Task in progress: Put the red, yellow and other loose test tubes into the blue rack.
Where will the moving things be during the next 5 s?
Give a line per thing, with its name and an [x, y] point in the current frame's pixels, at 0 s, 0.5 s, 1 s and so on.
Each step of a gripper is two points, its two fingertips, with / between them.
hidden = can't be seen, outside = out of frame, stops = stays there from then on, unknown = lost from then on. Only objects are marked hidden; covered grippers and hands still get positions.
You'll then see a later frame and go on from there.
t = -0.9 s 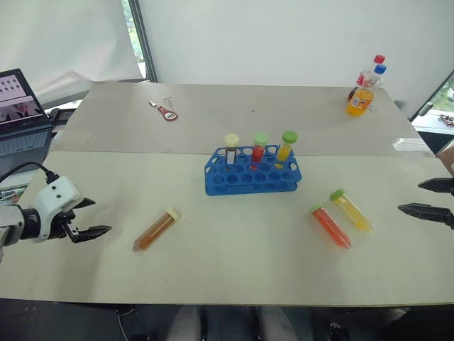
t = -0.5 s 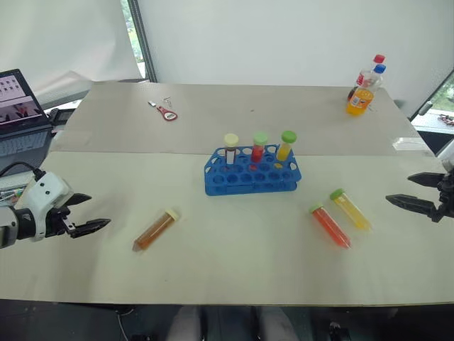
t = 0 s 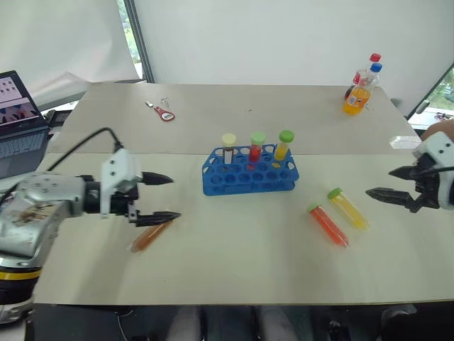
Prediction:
yellow test tube with green cap: [352, 210] [352, 210] [352, 210] [333, 169] [294, 153] [292, 155] [291, 164] [292, 168] stops
red test tube with green cap: [331, 226] [331, 226] [331, 226] [331, 226] [331, 226] hidden hidden [331, 226] [331, 226] [333, 227] [313, 209]
left gripper: [181, 215]/[174, 181] [227, 236]/[230, 195] [250, 244]/[257, 200] [236, 227]/[238, 190] [236, 210]/[228, 173] [240, 202]/[230, 165] [243, 195]/[232, 159] [245, 199]/[235, 164] [240, 218]/[237, 180] [244, 229]/[243, 188] [224, 222]/[219, 185]
right gripper: [365, 192]/[388, 173] [347, 205]/[363, 191] [342, 211]/[353, 201] [321, 172]/[333, 163] [285, 150]/[302, 146] [285, 150]/[301, 148] [281, 156]/[301, 154] [298, 185]/[323, 175] [322, 217]/[333, 206] [319, 221]/[332, 210] [300, 205]/[312, 195]

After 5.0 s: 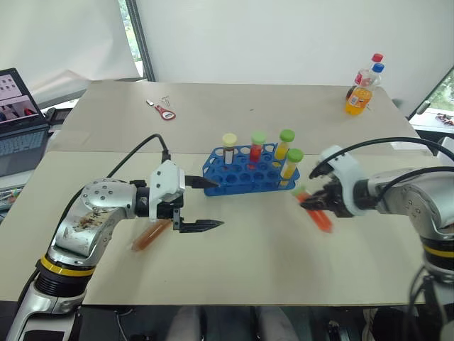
yellow test tube with green cap: [292, 168] hidden hidden [286, 167] [286, 167] [290, 168] [296, 168] [298, 168] stops
red test tube with green cap: [313, 209] [275, 169] [260, 155] [260, 164] [258, 169] [261, 169] [266, 170] [268, 169] stops
brown test tube with cream cap: [155, 230] [155, 230] [155, 230] [153, 231] [151, 232] [154, 230] [163, 223] [195, 196] [228, 170] [248, 158] [245, 164]
left gripper: [224, 222]/[219, 185] [219, 212]/[210, 177] [220, 203]/[209, 170] [222, 196]/[207, 165] [194, 207]/[178, 181] [176, 225]/[161, 202] [183, 226]/[172, 209] [213, 196]/[201, 182] [243, 165]/[230, 155] [261, 151]/[247, 142] [260, 161]/[242, 146]
right gripper: [300, 205]/[312, 195] [266, 162]/[281, 157] [253, 147]/[268, 144] [250, 157]/[271, 155] [255, 184]/[277, 172] [255, 218]/[270, 192] [255, 239]/[263, 205] [264, 229]/[277, 198] [274, 220]/[291, 192] [281, 212]/[303, 188] [287, 201]/[313, 180]

